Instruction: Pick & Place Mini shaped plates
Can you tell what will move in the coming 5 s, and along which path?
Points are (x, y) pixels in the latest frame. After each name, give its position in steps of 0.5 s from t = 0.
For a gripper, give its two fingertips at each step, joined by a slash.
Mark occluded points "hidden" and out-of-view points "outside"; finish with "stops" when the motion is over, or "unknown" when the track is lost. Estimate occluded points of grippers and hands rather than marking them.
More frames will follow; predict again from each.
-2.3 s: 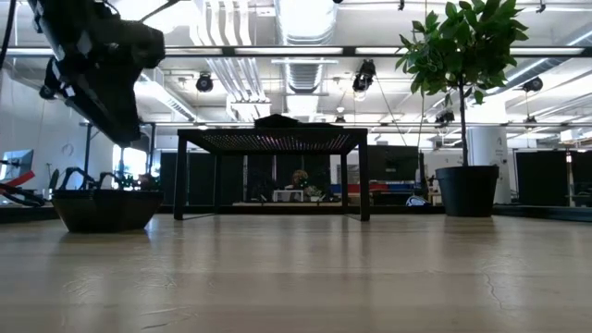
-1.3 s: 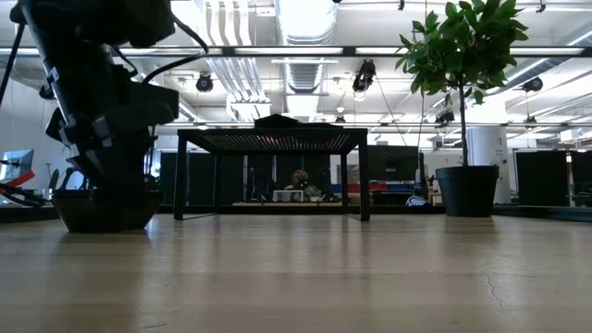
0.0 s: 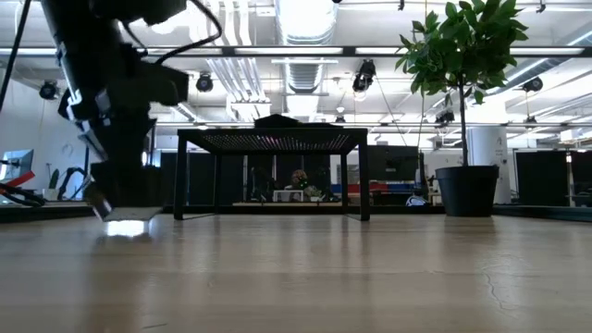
black faceted mini plate: (125, 192) (166, 122) (201, 53) (215, 89) (227, 117) (234, 128) stops
robot's left gripper: (138, 185)/(139, 185) (175, 113)/(175, 113) (206, 46)/(206, 46) (220, 86)/(220, 86) (228, 117)/(228, 117) (237, 124)/(238, 124) (238, 124)/(240, 124) (235, 121)/(242, 121) (238, 80)/(243, 79) outside outside

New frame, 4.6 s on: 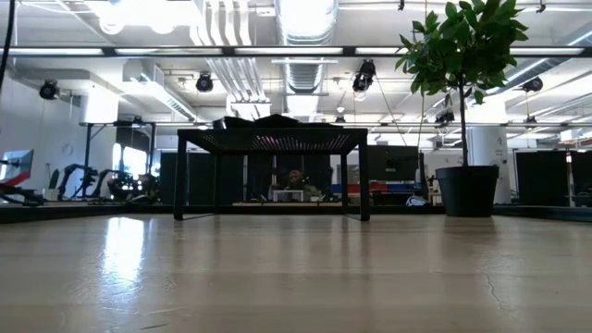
robot's left gripper: outside outside outside outside outside outside (114, 1)/(114, 1) (119, 22)/(119, 22) (122, 53)/(122, 53) (122, 61)/(122, 61) (123, 62)/(123, 62)
robot's right gripper: outside outside outside outside outside outside outside outside (490, 47)/(490, 47) stops

